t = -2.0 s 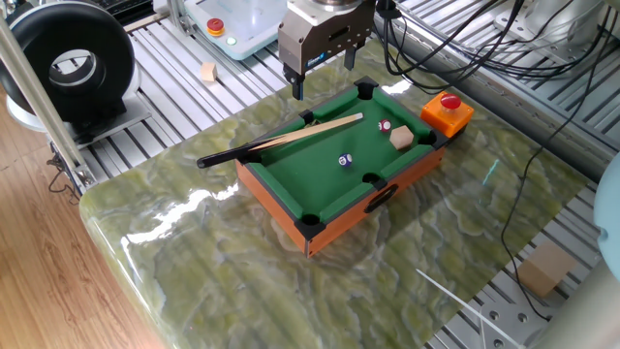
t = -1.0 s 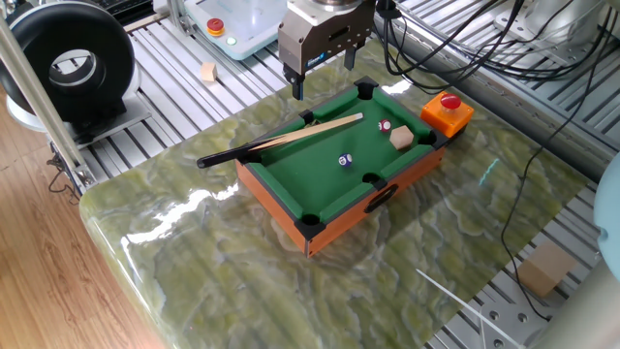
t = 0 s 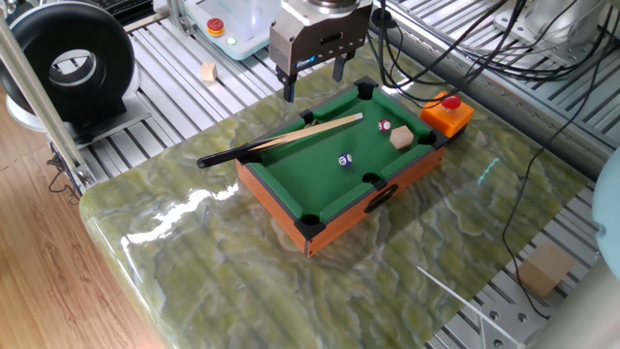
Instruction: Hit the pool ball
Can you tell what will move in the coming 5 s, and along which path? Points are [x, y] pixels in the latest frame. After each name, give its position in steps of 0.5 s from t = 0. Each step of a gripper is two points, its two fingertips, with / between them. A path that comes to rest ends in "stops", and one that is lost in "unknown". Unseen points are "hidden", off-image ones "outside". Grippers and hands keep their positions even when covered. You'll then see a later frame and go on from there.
gripper: [311, 91]/[315, 89] [310, 90]/[314, 89] [323, 85]/[326, 83] [350, 67]/[352, 64] [348, 69]/[350, 66] [327, 91]/[329, 89] [323, 89]/[326, 87] [335, 75]/[337, 73] [281, 101]/[284, 101] [229, 96]/[233, 98] [180, 81]/[184, 85]

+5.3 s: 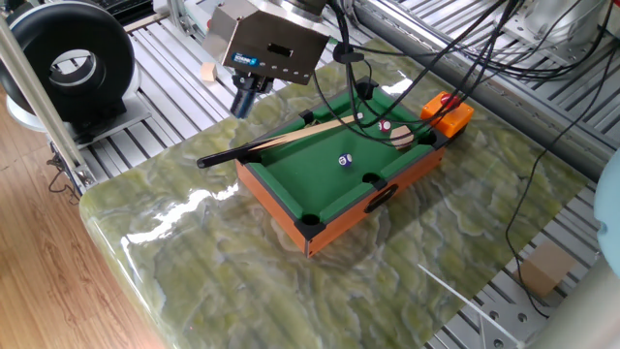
gripper: [227, 114]/[231, 115] [228, 115]/[232, 116] [231, 115]/[235, 116] [244, 111]/[248, 112] [272, 111]/[275, 110] [272, 111]/[275, 110] [290, 100]/[293, 99] [319, 84]/[322, 82] [326, 80]/[329, 78] [312, 87]/[315, 85] [310, 84]/[313, 82]

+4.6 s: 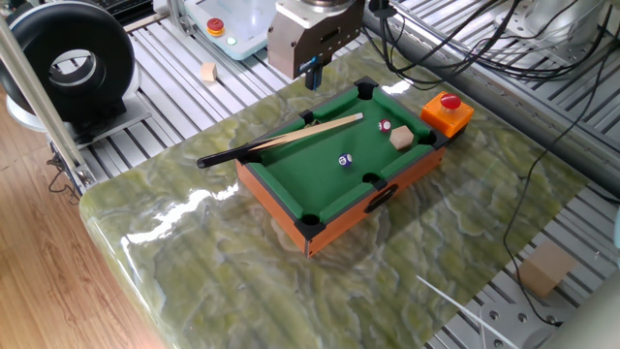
gripper: [312, 87]/[315, 85] [310, 84]/[313, 82] [314, 87]/[317, 85] [313, 93]/[316, 91] [306, 93]/[309, 92] [305, 94]/[308, 93] [305, 96]/[308, 94] [297, 95]/[300, 94] [302, 95]/[304, 94] [290, 96]/[292, 94] [287, 118]/[289, 115]

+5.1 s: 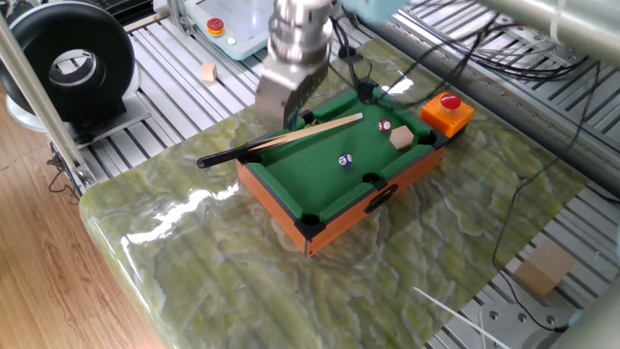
gripper: [288, 126]/[290, 124] [300, 140]/[302, 138] [299, 143]/[301, 141] [297, 143]/[299, 140] [291, 135]/[293, 132] [262, 108]/[264, 105] [254, 117]/[254, 115] [257, 117]/[256, 115] [247, 128]/[247, 126] [251, 125]/[250, 123] [245, 121]/[245, 119]

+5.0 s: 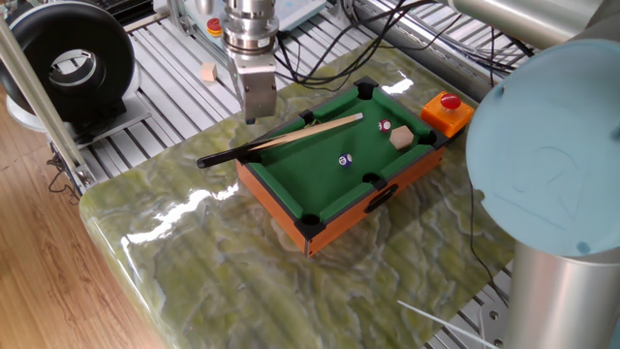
gripper: [245, 121]/[245, 119] [250, 121]/[248, 116] [260, 126]/[253, 114] [266, 128]/[257, 113] [273, 137]/[262, 122] [278, 144]/[267, 129] [278, 140]/[272, 132] [274, 140]/[269, 132] [272, 140]/[267, 132] [270, 140]/[264, 133] [266, 142]/[261, 134]

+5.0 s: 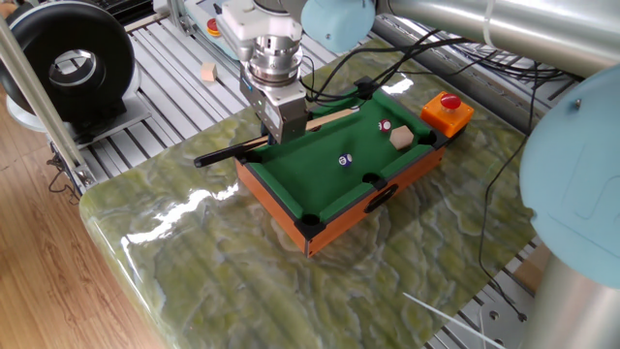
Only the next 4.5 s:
wooden pool cue with black handle: [275, 137] [275, 137] [277, 138] [279, 137] [278, 127] [280, 108] [286, 87] [282, 82] [276, 80] [269, 78]
gripper: [266, 142]/[261, 134] [267, 139]/[265, 136] [269, 141]/[268, 138] [270, 144]/[269, 141] [269, 134]/[268, 132] [269, 105]/[269, 103] [275, 84]/[276, 82] [270, 74]/[272, 72] [265, 70]/[267, 68] [259, 71]/[262, 69]

